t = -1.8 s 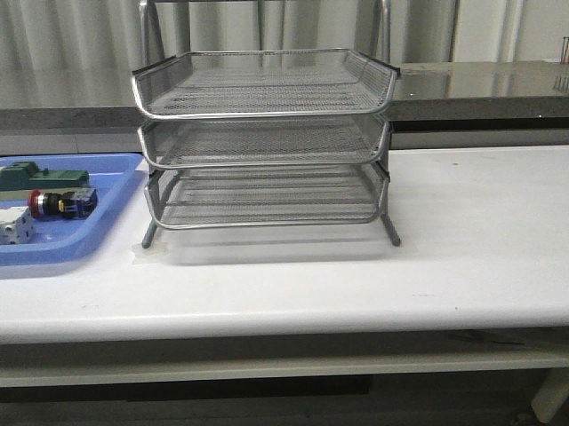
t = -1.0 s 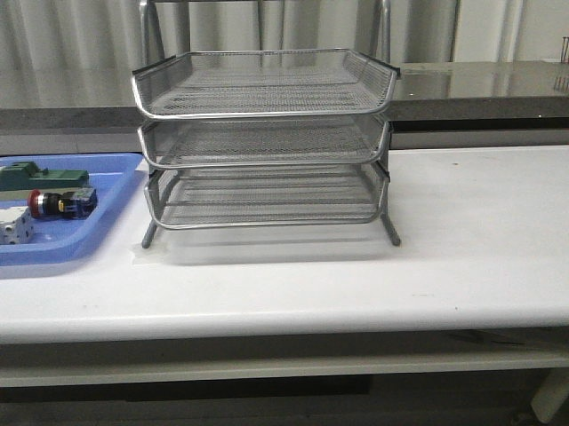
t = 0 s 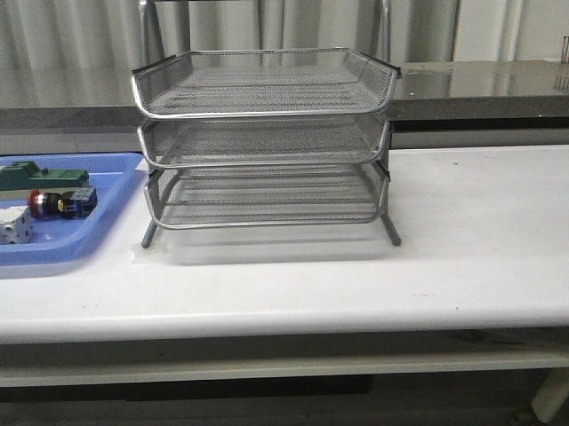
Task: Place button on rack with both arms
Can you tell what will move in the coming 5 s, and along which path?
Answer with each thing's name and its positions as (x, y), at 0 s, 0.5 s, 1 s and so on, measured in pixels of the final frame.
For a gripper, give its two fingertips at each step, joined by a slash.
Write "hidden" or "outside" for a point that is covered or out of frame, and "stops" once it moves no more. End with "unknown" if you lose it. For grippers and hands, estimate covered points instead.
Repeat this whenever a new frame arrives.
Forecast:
robot's right gripper: outside outside (524, 67)/(559, 100) (465, 87)/(491, 126) (393, 150)/(411, 187) (356, 149)/(373, 184) (359, 146)/(376, 180) (352, 145)/(368, 177) (345, 153)/(360, 185) (346, 149)/(355, 168) (346, 153)/(351, 166)

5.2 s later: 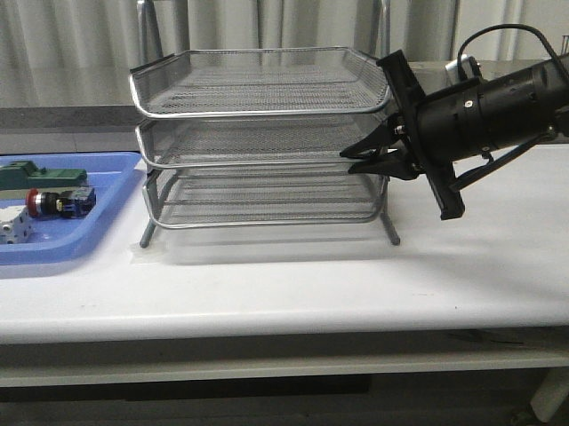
silver mesh tray: (263, 141) (262, 146) (260, 157) (260, 165) (259, 172) stops
robot's right gripper: (345, 154)/(351, 167) (349, 165)/(354, 178) (360, 183)/(366, 196) (378, 202)/(385, 217) (377, 201)/(387, 224) (380, 164)/(405, 209) (445, 149)/(484, 193) outside outside outside outside

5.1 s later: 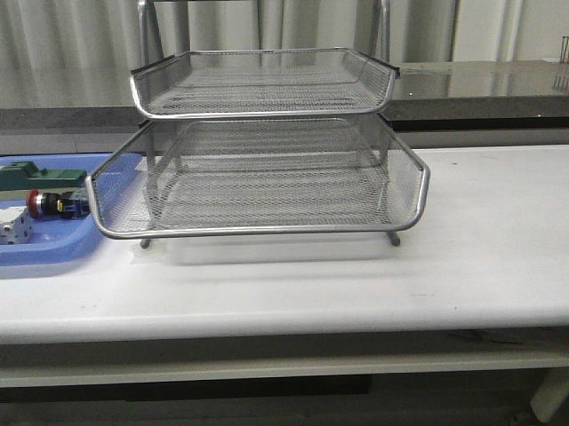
robot's left gripper: outside outside outside outside outside outside (13, 103)/(29, 130) (53, 145)/(60, 169) (45, 163)/(49, 187) (52, 156)/(57, 180) (59, 180)/(64, 203)

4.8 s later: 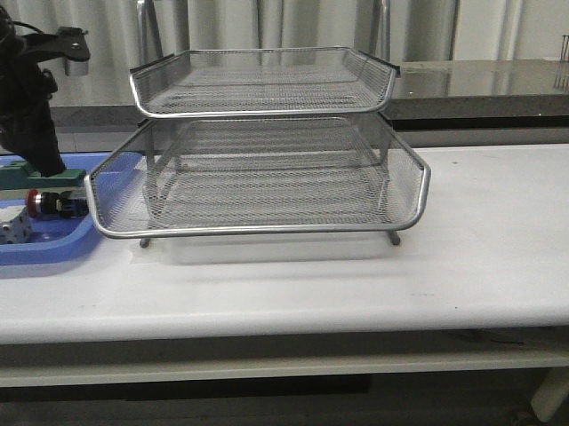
red-capped push button: (62, 203) (62, 203) (62, 204) (61, 205) (60, 205) (60, 204) (53, 168) (14, 106) hidden (188, 1) (211, 43)
robot's left gripper: (56, 160)/(61, 184) (62, 181)/(67, 205) (67, 204)/(72, 228) (69, 198)/(75, 222) (71, 209)/(77, 233) (73, 214)/(77, 230) (67, 178)/(71, 193) (17, 118)/(19, 132) (18, 6)/(23, 17) outside (258, 58)/(260, 70)

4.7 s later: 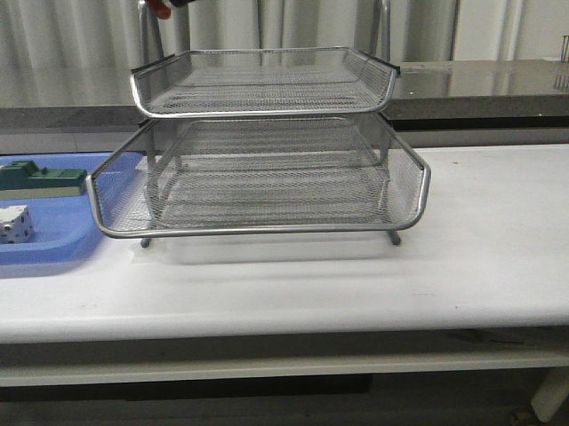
red-capped push button: (188, 1) (226, 71) (258, 131) (261, 147) (263, 163) (266, 176) stops
robot's left gripper: outside/(213, 5) (278, 94)/(280, 107) (280, 149)/(281, 163) (280, 149)/(282, 165) (280, 147)/(283, 168) (273, 101)/(283, 118) outside outside outside outside outside

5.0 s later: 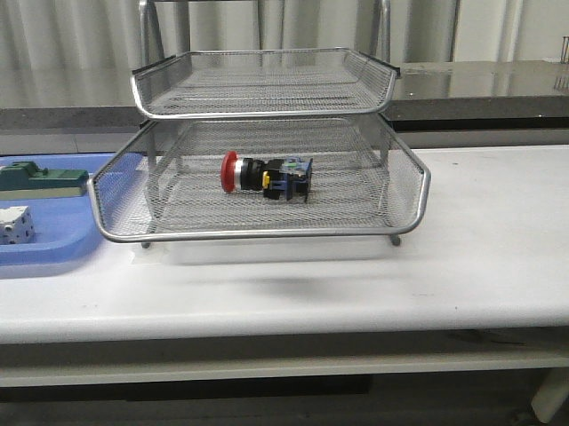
red-capped push button: (266, 176) (266, 176) (266, 176) (266, 176) (266, 176) (266, 176) (266, 176) (266, 176) (266, 169) (267, 151) (268, 142)
silver mesh tray: (260, 178) (260, 178) (260, 178) (260, 178) (260, 178) (260, 178) (260, 178) (260, 178) (260, 171) (262, 156) (264, 148)
robot's right gripper: outside outside outside outside outside (498, 173)/(498, 173) (391, 257)/(391, 257) (352, 290)/(352, 290) (329, 259)/(329, 259) (292, 218)/(292, 218) (299, 193)/(299, 193)

